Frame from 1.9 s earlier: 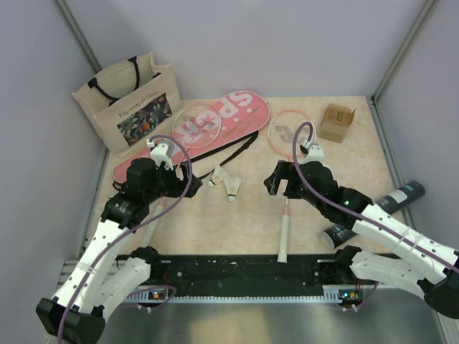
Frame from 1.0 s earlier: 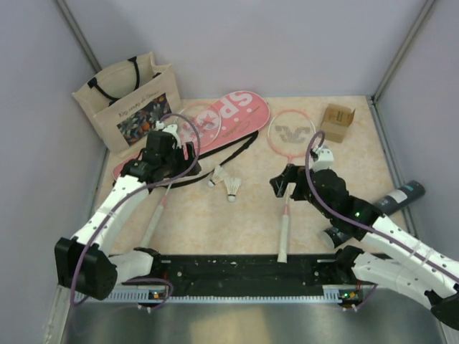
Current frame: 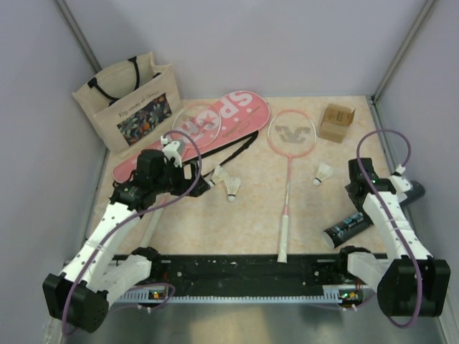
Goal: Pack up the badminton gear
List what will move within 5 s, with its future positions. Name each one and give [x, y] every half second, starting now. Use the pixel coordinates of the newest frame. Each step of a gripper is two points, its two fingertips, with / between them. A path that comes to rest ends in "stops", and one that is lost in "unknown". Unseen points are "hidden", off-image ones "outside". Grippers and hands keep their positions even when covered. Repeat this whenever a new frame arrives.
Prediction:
black shuttlecock tube: [373, 214] [373, 214] [368, 198] [346, 177] [303, 159] [285, 150] [287, 146] [286, 152] [270, 147] [260, 156] [256, 162]
translucent round tube lid: [327, 239] [326, 237] [321, 219] [304, 208] [272, 208] [262, 211] [261, 210] [259, 214] [246, 212] [235, 219] [228, 222]
robot's left gripper: [189, 184]/[209, 187] [189, 184]/[210, 187] [192, 182]/[211, 185] [232, 179]/[249, 183] [260, 175]/[273, 178] [262, 186]/[274, 188] [268, 191]/[274, 194] [270, 195]/[272, 194] [255, 192]/[259, 192] [242, 203]/[249, 202] [239, 205]/[246, 202]
robot's right gripper: [359, 196]/[374, 219] [357, 206]/[370, 227] [353, 204]/[361, 219] [338, 166]/[346, 182] [282, 160]/[292, 170] [274, 160]/[283, 166] [275, 157]/[283, 162] [272, 160]/[284, 166] [286, 166]/[312, 155] [267, 166]/[276, 143] [258, 161]/[262, 142]

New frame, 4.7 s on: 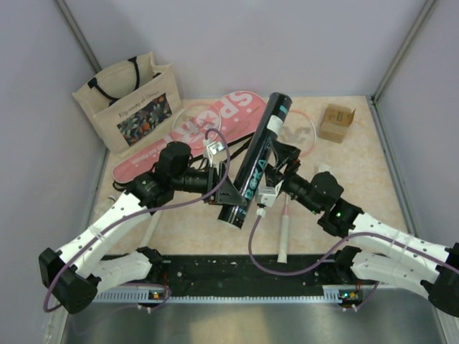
black shuttlecock tube: [255, 161] [256, 164] [253, 167] [246, 172] [241, 183] [240, 193] [241, 198] [243, 194] [244, 187] [257, 189] [275, 179]
translucent round tube lid: [229, 223] [226, 221] [214, 201] [200, 165] [204, 154] [204, 158] [201, 165] [198, 168] [194, 165] [184, 158] hidden
robot's left gripper: [239, 204]/[246, 203] [239, 205]/[246, 202] [216, 168]/[235, 173] [171, 144]/[194, 154] [182, 155]/[199, 166] [197, 163]/[209, 169] [205, 171]/[205, 171] [199, 170]/[199, 170] [193, 169]/[193, 169] [185, 167]/[185, 167] [193, 191]/[193, 191]
robot's right gripper: [263, 162]/[270, 141] [250, 166]/[251, 150] [247, 169]/[252, 151] [239, 177]/[248, 156] [231, 196]/[239, 178] [228, 204]/[236, 187] [230, 210]/[237, 192] [233, 203]/[240, 184] [233, 196]/[240, 176] [251, 202]/[257, 181] [264, 184]/[277, 166]

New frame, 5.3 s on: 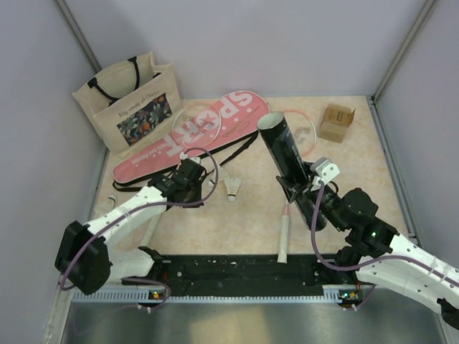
black shuttlecock tube: [293, 172] [305, 171] [301, 174] [303, 179] [301, 182] [303, 184] [302, 185] [294, 185] [273, 181] [281, 183] [281, 186]
white feather shuttlecock: [107, 205] [107, 205] hidden hidden [108, 205] [109, 205] [106, 202] [102, 195] [159, 159] [188, 170] [200, 175]
robot's left gripper: [198, 204]/[198, 204] [187, 195]/[201, 192] [124, 180]/[138, 162] [108, 210]/[110, 191] [101, 206]/[104, 189] [102, 209]/[104, 195] [106, 201]/[106, 201] [105, 191]/[105, 191] [157, 155]/[157, 155] [191, 171]/[191, 171] [196, 174]/[196, 174]
robot's right gripper: [279, 174]/[296, 161] [290, 171]/[309, 161] [286, 175]/[304, 164] [288, 181]/[305, 169] [286, 184]/[303, 172] [288, 185]/[304, 173] [288, 186]/[304, 174] [281, 187]/[297, 174] [264, 187]/[276, 171] [275, 187]/[282, 167] [271, 191]/[275, 172]

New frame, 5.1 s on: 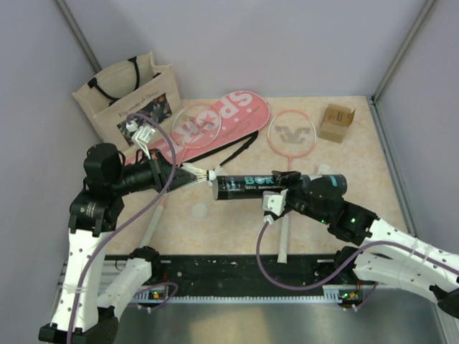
black shuttlecock tube: [280, 186] [275, 185] [268, 186] [260, 184] [252, 183] [250, 181] [254, 183] [275, 176] [286, 174] stops
white feather shuttlecock: [199, 175] [196, 180] [201, 183] [203, 187] hidden [204, 182] [209, 180] [238, 155] [258, 146] stops
robot's left gripper: [196, 175]/[196, 175] [193, 181]/[193, 181] [200, 183]/[200, 183] [205, 185]/[205, 185] [207, 187]/[207, 187] [197, 179]/[203, 179] [187, 171]/[196, 172] [180, 163]/[191, 160] [204, 147]/[214, 147] [226, 159]/[233, 161] [221, 166]/[228, 169]
robot's right gripper: [269, 191]/[272, 172] [265, 190]/[269, 171] [259, 192]/[262, 172] [248, 192]/[251, 172] [241, 190]/[244, 171] [240, 187]/[244, 168] [248, 189]/[253, 170] [267, 179]/[280, 162] [275, 179]/[290, 162] stops

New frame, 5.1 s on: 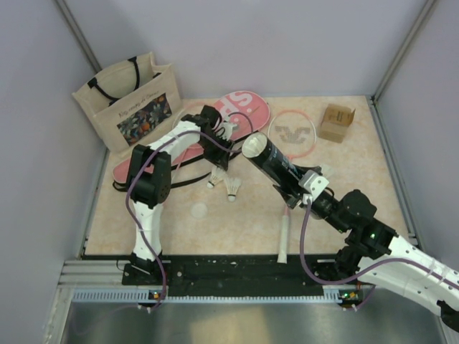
black shuttlecock tube: [286, 176] [286, 176] [286, 177] [287, 178] [287, 178] [283, 181] [276, 185] [268, 182] [263, 180] [260, 182] [260, 185]
white feather shuttlecock: [257, 148] [257, 149] [257, 151] [259, 151] [259, 152] [253, 155] [242, 157] hidden hidden hidden hidden
white feather shuttlecock: [217, 177] [213, 182] [212, 182] [210, 183] [208, 182] [209, 159] [211, 131] [217, 134] hidden hidden hidden
robot's left gripper: [220, 167]/[227, 170] [212, 171]/[218, 174] [214, 165]/[220, 170] [216, 172]/[222, 178] [215, 178]/[215, 178] [218, 157]/[218, 157] [206, 114]/[206, 114] [213, 132]/[213, 132] [220, 146]/[220, 146] [221, 157]/[221, 157] [213, 160]/[220, 165]
robot's right gripper: [275, 182]/[290, 165] [275, 183]/[290, 165] [275, 183]/[289, 166] [277, 184]/[292, 166] [276, 184]/[291, 167] [273, 188]/[286, 171] [265, 193]/[277, 175] [255, 188]/[266, 171] [247, 189]/[257, 171] [248, 191]/[257, 172] [249, 194]/[257, 174]

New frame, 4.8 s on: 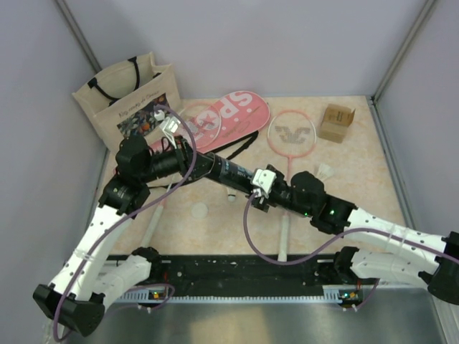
black shuttlecock tube: [258, 185] [263, 185] [282, 181] [298, 176] [303, 178] [301, 179] [297, 184] [284, 195] [275, 193] [267, 190] [266, 189]
white feather shuttlecock: hidden [219, 165] [251, 147] [278, 138] [285, 141] [283, 143] [274, 148] [246, 165] [234, 168] hidden hidden
white feather shuttlecock: [232, 188] [232, 188] [232, 188] [232, 188] [232, 188] [229, 191] [228, 176] [214, 144] [216, 156] [216, 166] [219, 173]
robot's left gripper: [218, 162]/[221, 164] [206, 150]/[214, 160] [196, 142]/[209, 151] [220, 161]/[230, 166] [233, 173]/[239, 175] [232, 186]/[233, 186] [229, 170]/[229, 170] [212, 142]/[212, 142] [211, 155]/[211, 155] [217, 169]/[217, 169] [220, 176]/[220, 176]
robot's right gripper: [247, 194]/[255, 175] [252, 193]/[261, 174] [271, 186]/[286, 170] [285, 181]/[302, 166] [289, 184]/[306, 169] [289, 185]/[305, 170] [285, 189]/[300, 174] [273, 201]/[284, 184] [264, 201]/[274, 183] [257, 199]/[265, 180] [253, 199]/[261, 180]

